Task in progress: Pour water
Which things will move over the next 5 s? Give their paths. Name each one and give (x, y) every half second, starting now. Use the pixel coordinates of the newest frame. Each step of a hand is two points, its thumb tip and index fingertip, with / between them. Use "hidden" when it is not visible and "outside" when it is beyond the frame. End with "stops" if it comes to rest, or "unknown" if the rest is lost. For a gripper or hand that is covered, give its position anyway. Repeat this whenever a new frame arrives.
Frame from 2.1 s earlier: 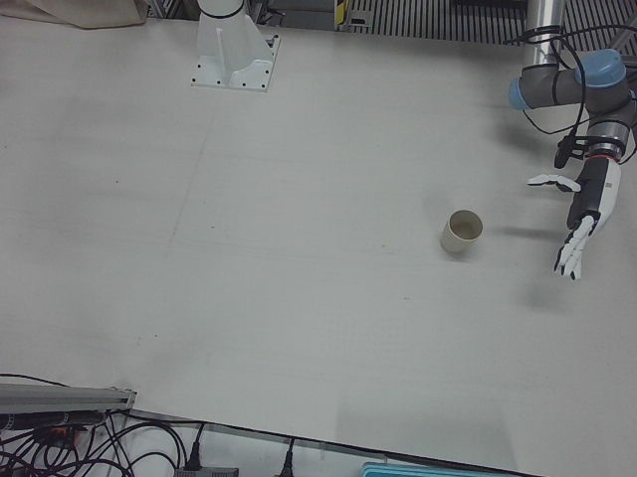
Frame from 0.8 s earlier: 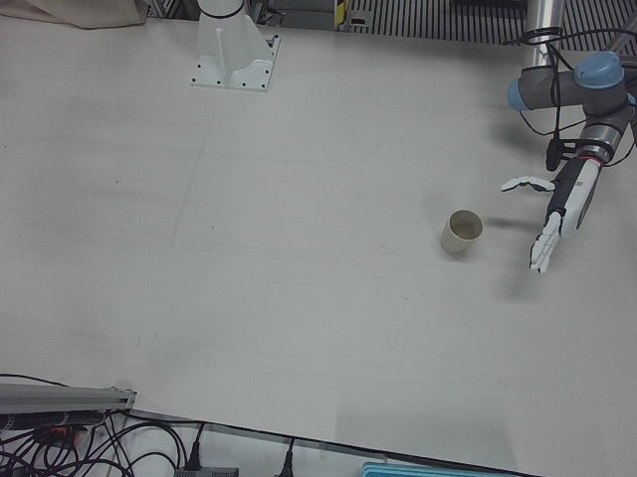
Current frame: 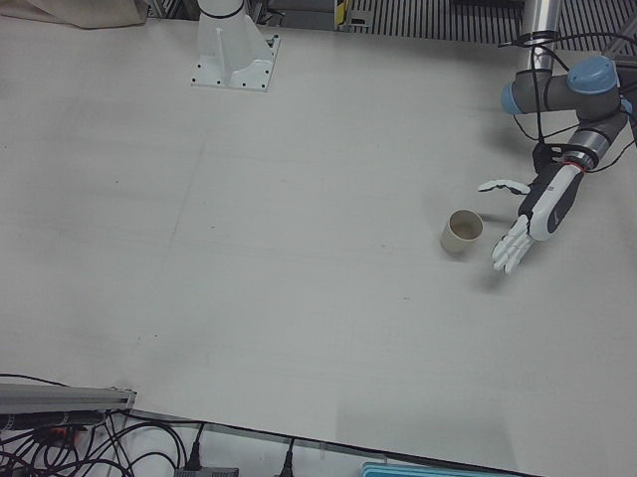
beige cup: (462, 232) (462, 232) (462, 232) (462, 232) (462, 232) (462, 232) (448, 226) (432, 220) (417, 213) (408, 207) (402, 202)
right robot hand: (479, 189)/(494, 259) (490, 189)/(518, 266) (501, 190)/(543, 274) (485, 195)/(516, 270) (466, 200)/(484, 266) (447, 206)/(452, 262) (431, 206)/(431, 248) (416, 206)/(413, 232) (401, 199)/(397, 219) (391, 192)/(387, 213) (385, 187)/(381, 208)

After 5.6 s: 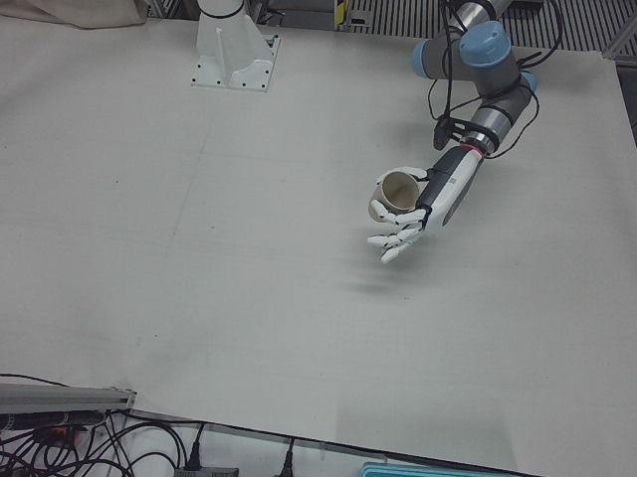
beige cup: (395, 197) (396, 197) (395, 196) (353, 190) (261, 180) (210, 176) (191, 177) (177, 174) (183, 164) (210, 157) (365, 168)
stack of white paper cups: hidden hidden hidden hidden hidden hidden hidden (8, 142) (23, 142) (36, 141) hidden
right robot hand: (377, 181)/(373, 202) (379, 182)/(375, 202) (378, 180)/(373, 201) (338, 174)/(331, 194) (251, 164)/(237, 183) (204, 159)/(185, 180) (186, 159)/(164, 182) (173, 157)/(150, 182) (179, 148)/(157, 172) (205, 142)/(186, 165) (354, 150)/(340, 173)

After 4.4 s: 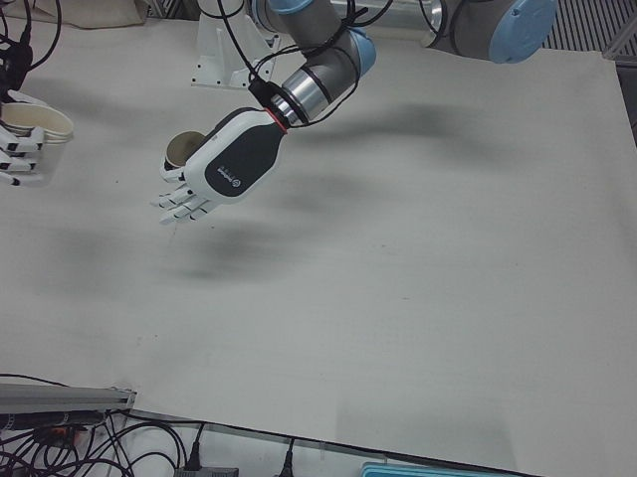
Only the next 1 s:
beige cup: (187, 155) (343, 166) (477, 176)
right robot hand: (183, 141)/(163, 164) (332, 149)/(318, 171) (461, 156)/(452, 178)

